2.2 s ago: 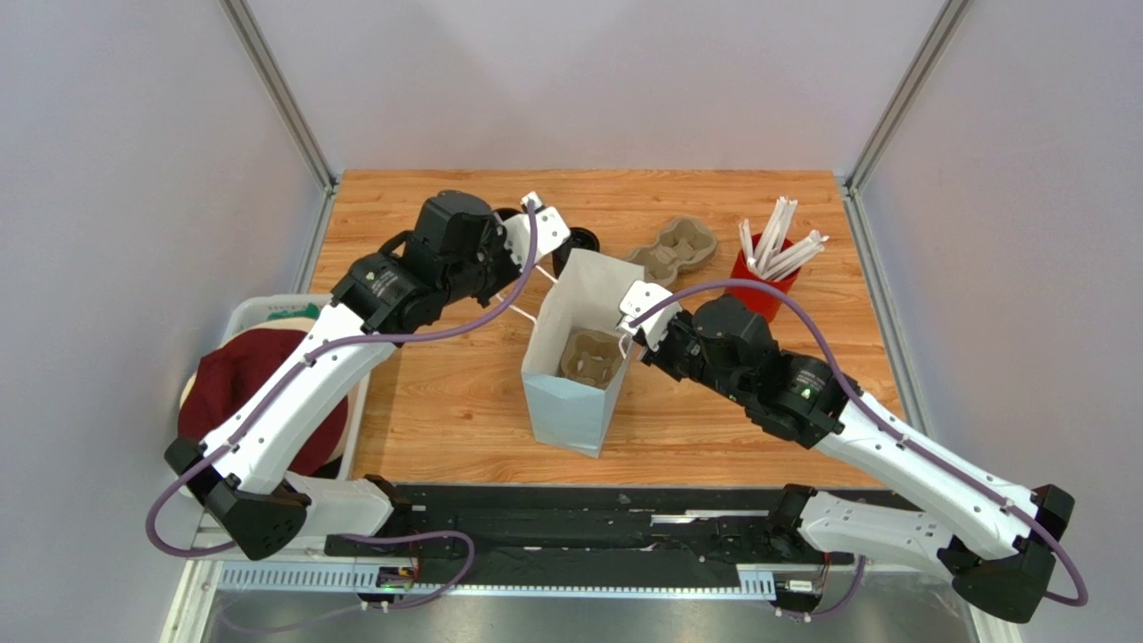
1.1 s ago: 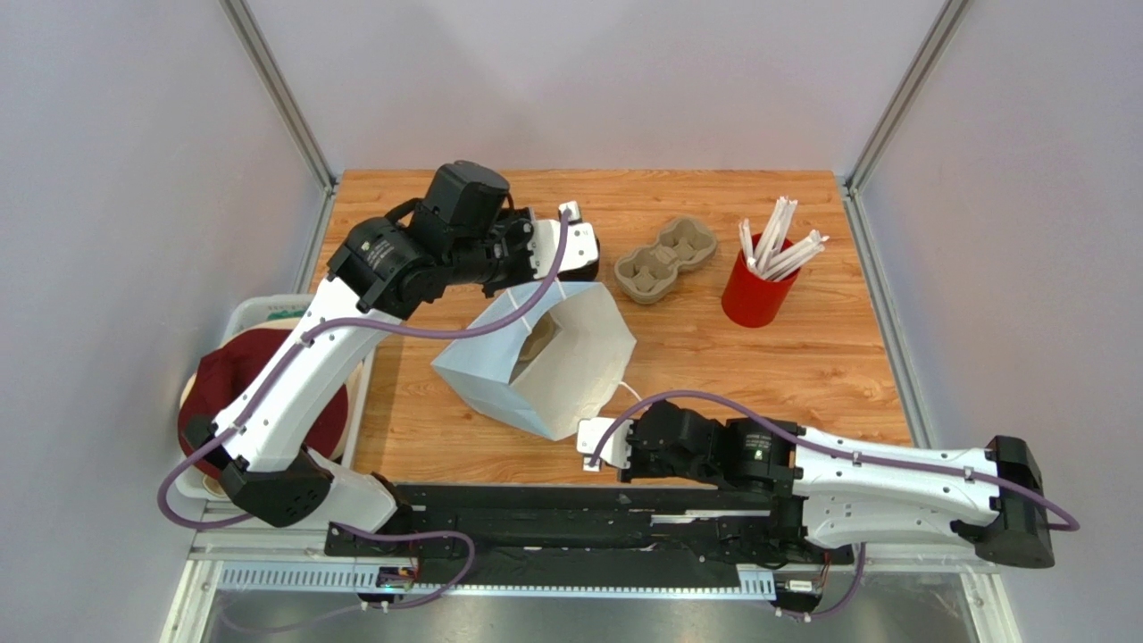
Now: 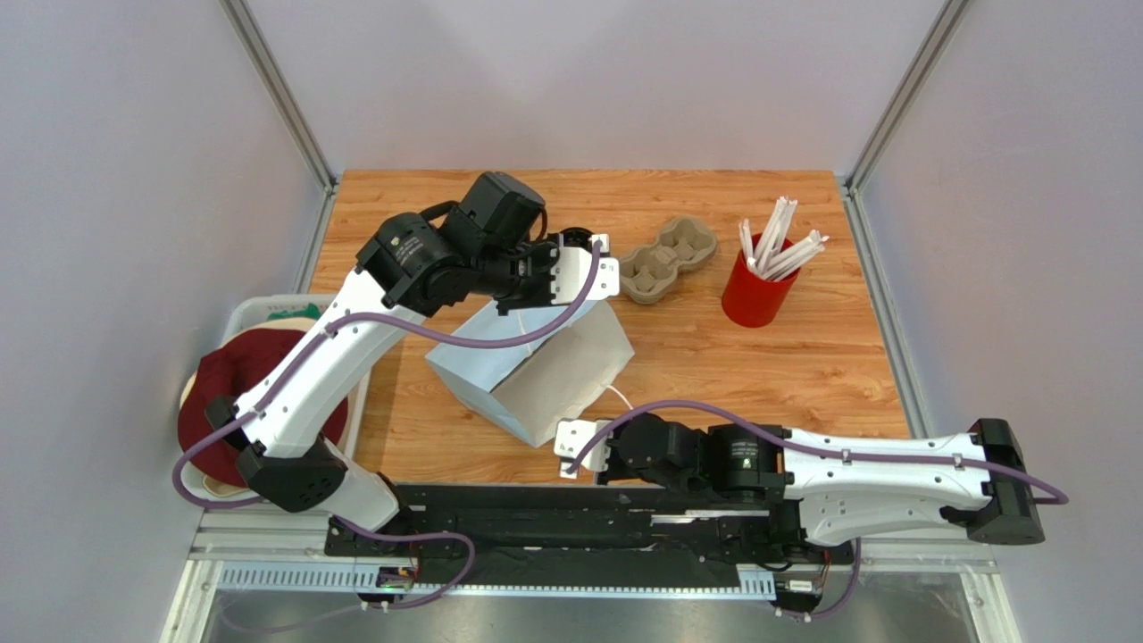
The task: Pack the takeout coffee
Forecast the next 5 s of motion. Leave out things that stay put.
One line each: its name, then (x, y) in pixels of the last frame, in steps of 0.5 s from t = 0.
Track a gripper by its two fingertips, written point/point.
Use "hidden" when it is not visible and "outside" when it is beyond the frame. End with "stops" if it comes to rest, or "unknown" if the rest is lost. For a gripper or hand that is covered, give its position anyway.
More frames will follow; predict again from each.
pale blue paper bag: (530, 370) (523, 352) (492, 334) (475, 324) (475, 323) (475, 323) (475, 323) (474, 322) (468, 317) (448, 301) (425, 263)
brown cardboard cup carrier: hidden (511, 354) (497, 347) (486, 345) (486, 345) (486, 345) (486, 345) (486, 345) hidden (454, 320) (426, 284)
robot's left gripper: (550, 288)/(550, 288) (530, 252)/(530, 252) (460, 199)/(480, 243) (414, 180)/(453, 233) (356, 216)/(408, 258) (374, 241)/(417, 280) (401, 250)/(436, 286) (416, 269)/(426, 278) (420, 269)/(420, 269) (395, 253)/(395, 253) (374, 234)/(374, 234)
robot's right gripper: (595, 434)/(595, 434) (583, 407)/(583, 407) (554, 383)/(561, 361) (540, 325)/(572, 266) (604, 269)/(653, 220) (612, 284)/(659, 240) stops

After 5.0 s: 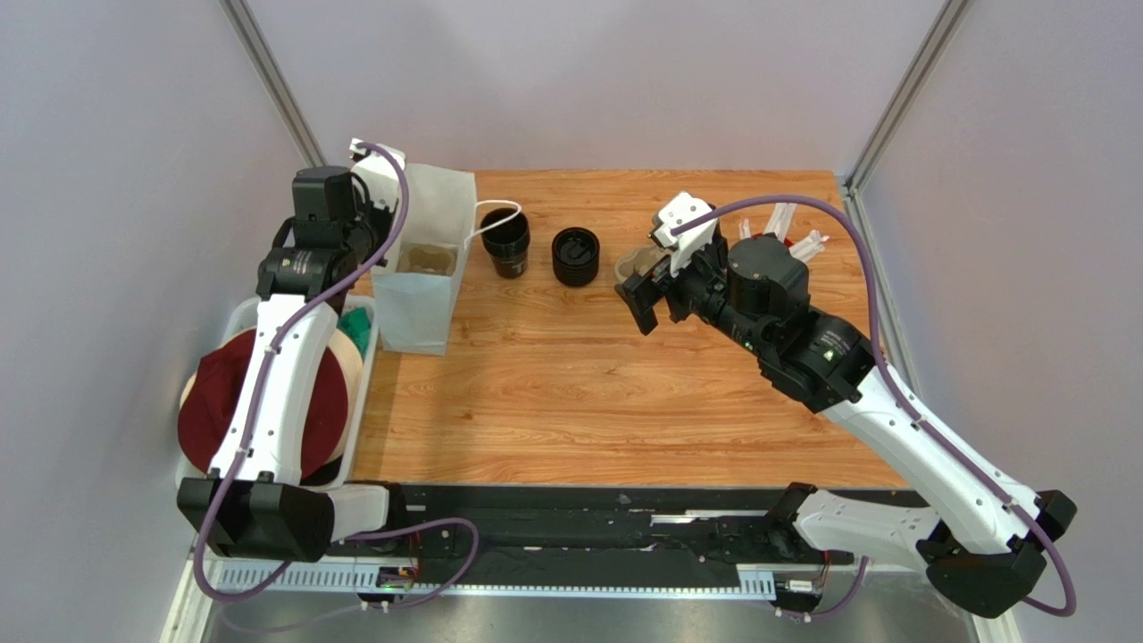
pale blue paper bag: (423, 259) (413, 238) (391, 227) (368, 228) (357, 225) stops
brown cardboard cup carrier: (423, 280) (418, 263) (395, 252) hidden hidden hidden hidden hidden hidden hidden hidden
robot's left gripper: (373, 233)/(373, 233) (357, 207)/(357, 207) (356, 197)/(356, 197) (340, 180)/(363, 182) (321, 174)/(378, 181) (352, 246)/(408, 275) (379, 315)/(427, 347) (379, 330)/(426, 358) stops
robot's right gripper: (618, 286)/(666, 243) (618, 286)/(666, 243) (617, 286)/(664, 243) (613, 288)/(659, 245) (608, 289)/(654, 247) (556, 210)/(599, 181) (531, 200)/(552, 195) (520, 219)/(534, 217) (528, 218)/(540, 216) (525, 210)/(535, 209) (526, 220)/(533, 219)

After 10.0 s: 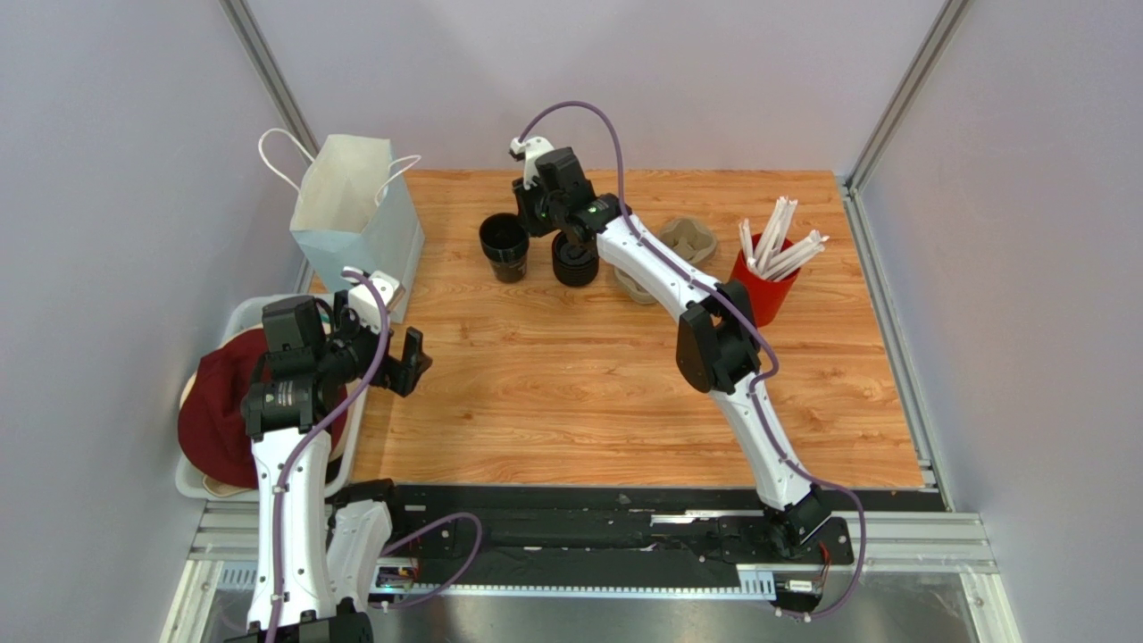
translucent brown cup: (504, 243) (503, 243) (502, 243) (504, 245) (504, 245) (504, 245) (504, 245) (505, 246) (505, 241) (502, 230) (508, 214)
robot's right gripper: (522, 220)/(527, 218) (522, 220)/(527, 218) (524, 219)/(525, 219) (524, 217)/(525, 216) (522, 217)/(528, 214) (522, 217)/(527, 215) (524, 220)/(527, 219) (525, 219)/(525, 219) (522, 213)/(522, 213) (520, 202)/(520, 202) (530, 191)/(530, 191)

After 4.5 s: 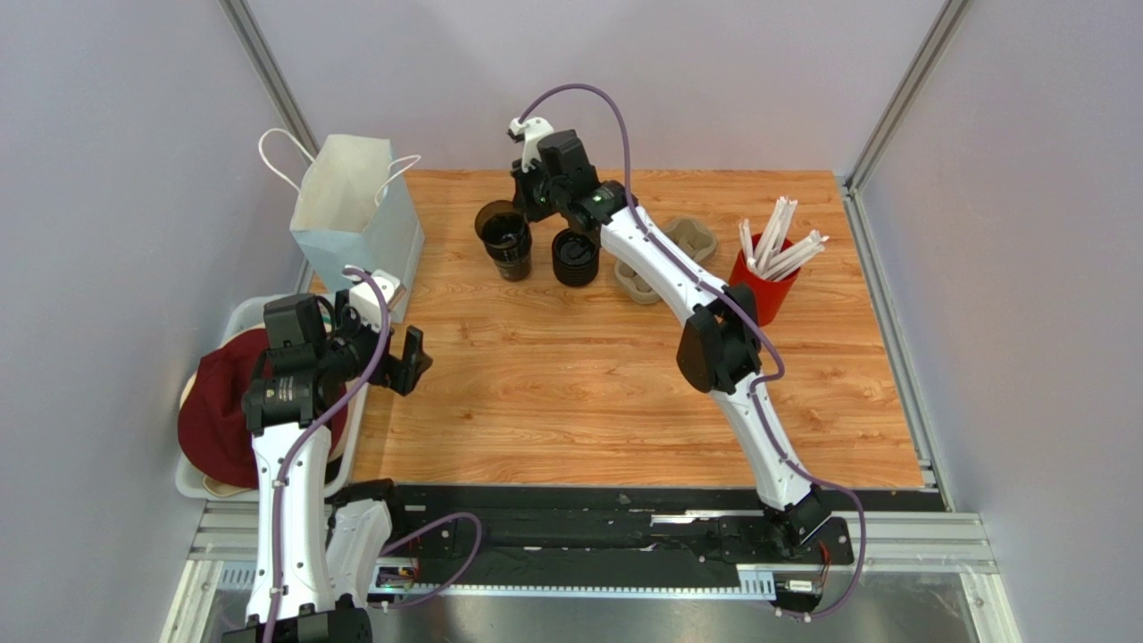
translucent brown cup: (502, 229) (509, 213) (509, 211) (509, 211) (510, 213) (511, 214) (511, 214) (509, 214) (508, 212) (510, 203) (519, 199)
robot's left gripper: (387, 336)/(430, 359) (387, 334)/(430, 358) (380, 263)/(424, 282) (419, 222)/(464, 238) (451, 197)/(492, 211) (465, 204)/(496, 213) (475, 209)/(496, 214) (488, 211)/(492, 212) (488, 199)/(488, 199) (494, 201)/(494, 201) (492, 166)/(492, 166)
robot's right gripper: (520, 201)/(520, 201) (530, 190)/(530, 190) (529, 187)/(529, 187) (528, 188)/(528, 188) (529, 190)/(529, 190) (529, 192)/(529, 192) (529, 192)/(529, 192) (530, 193)/(530, 193) (528, 195)/(531, 194) (519, 177)/(549, 167) (589, 137)/(627, 126)

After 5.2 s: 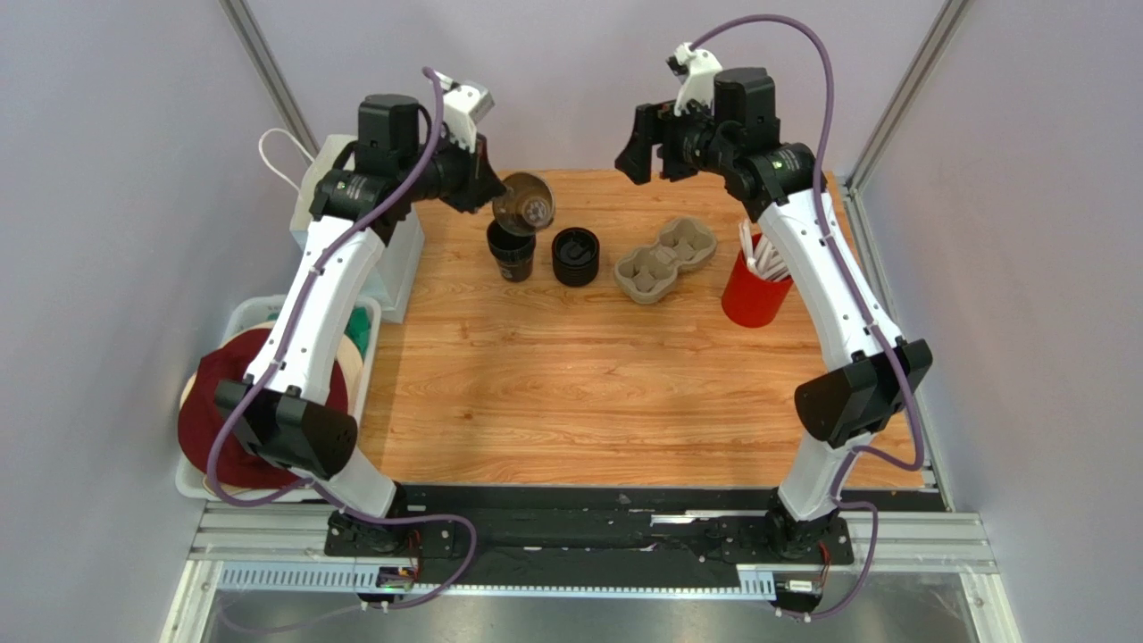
translucent brown cup: (525, 204) (569, 311) (588, 357) (593, 367) stops
robot's left gripper: (507, 189)/(507, 189) (566, 311)/(566, 311) (582, 338)/(582, 338) (587, 347)/(587, 347) (586, 340)/(591, 349) (570, 310)/(592, 343) (482, 248)/(515, 282) (419, 257)/(463, 289) (407, 261)/(453, 291) stops
robot's right gripper: (620, 162)/(660, 152) (685, 218)/(723, 216) (685, 227)/(722, 218) (684, 233)/(720, 224) (684, 234)/(720, 224) (674, 238)/(709, 226) (580, 245)/(608, 221) (566, 279)/(581, 261) stops

